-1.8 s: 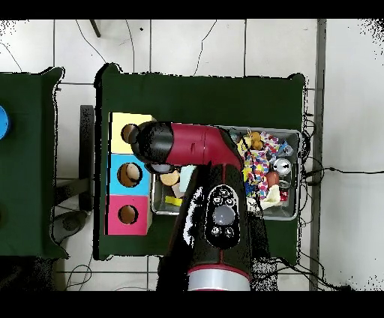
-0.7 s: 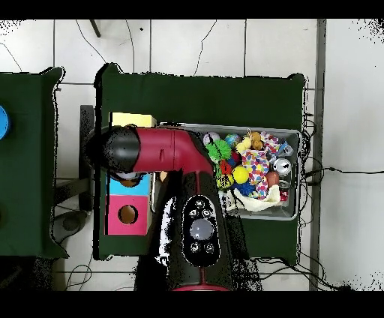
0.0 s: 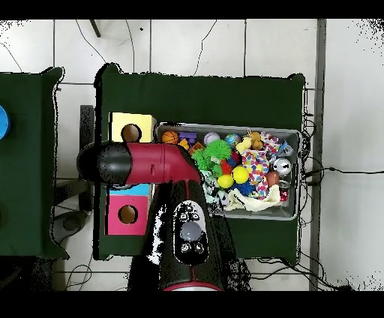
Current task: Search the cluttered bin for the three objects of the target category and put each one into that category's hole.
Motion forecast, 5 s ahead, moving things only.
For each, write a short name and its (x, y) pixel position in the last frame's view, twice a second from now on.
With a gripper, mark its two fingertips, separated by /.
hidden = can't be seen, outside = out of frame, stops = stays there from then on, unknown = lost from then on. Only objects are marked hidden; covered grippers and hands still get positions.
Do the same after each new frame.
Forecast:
gripper: (130, 162)/(135, 162) (124, 161)/(130, 162) (122, 161)/(128, 161) (121, 162)/(127, 163) (121, 164)/(126, 165) (121, 171)/(126, 172) (123, 178)/(135, 179) (128, 174)/(140, 175) (127, 172)/(140, 173) (125, 175)/(138, 176) (132, 175)/(132, 175)

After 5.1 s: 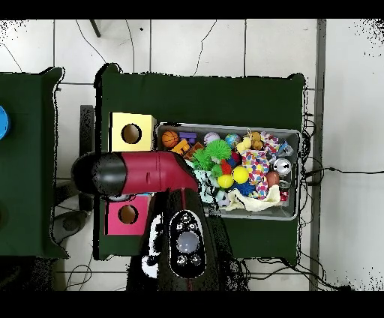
gripper: (132, 175)/(132, 175) (134, 174)/(134, 174) (135, 175)/(135, 175) (136, 179)/(136, 179) (131, 178)/(131, 178) (123, 175)/(123, 175) (130, 172)/(130, 172) (141, 172)/(141, 172) (139, 172)/(139, 172) (134, 180)/(134, 180) (143, 178)/(143, 178)

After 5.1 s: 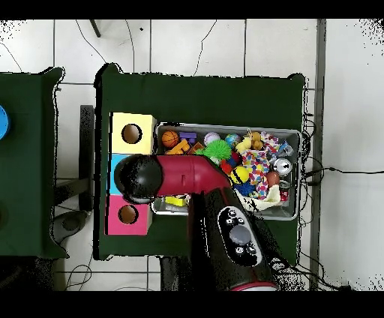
gripper: (149, 176)/(149, 176) (195, 159)/(195, 159) (232, 141)/(232, 141) (250, 128)/(250, 128) (268, 119)/(268, 119) (284, 117)/(290, 115) (290, 120)/(301, 115) (289, 122)/(300, 114) (288, 125)/(296, 116) (278, 131)/(283, 120) (269, 136)/(273, 125)

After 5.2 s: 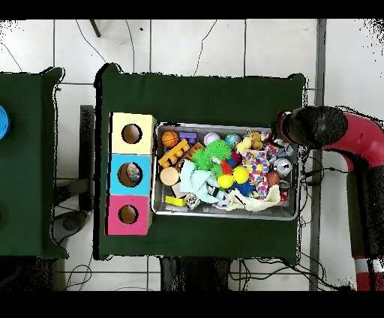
gripper: (268, 138)/(272, 126) (272, 139)/(275, 127) (275, 144)/(278, 132) (272, 149)/(274, 138) (273, 148)/(275, 137) (277, 146)/(279, 135) (284, 143)/(286, 132) (288, 141)/(290, 130) (287, 142)/(289, 130) (283, 146)/(285, 135) (282, 151)/(284, 140)

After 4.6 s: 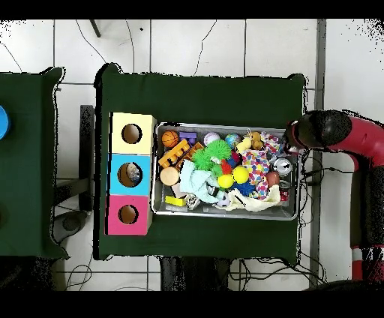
gripper: (282, 149)/(284, 137) (283, 151)/(284, 140) (285, 153)/(286, 142) (288, 157)/(289, 146) (290, 160)/(292, 149) (287, 163)/(288, 152) (287, 163)/(289, 153) (291, 164)/(293, 153) (291, 167)/(292, 157) (289, 167)/(290, 156) (287, 166)/(288, 155)

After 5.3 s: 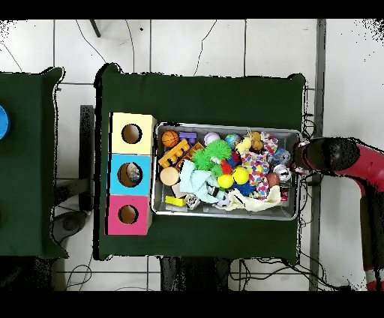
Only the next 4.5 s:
blue item in clear plastic: (281, 156) (280, 155) (278, 157) (275, 159) (279, 151) (282, 147) (282, 146) hidden hidden hidden
gripper: (287, 163)/(288, 159) (285, 159)/(285, 159) (283, 162)/(283, 162) (279, 164)/(279, 164) (267, 166)/(267, 166) (254, 166)/(254, 166) (248, 161)/(248, 161) (248, 157)/(248, 157) (262, 144)/(262, 144) (280, 137)/(283, 125)

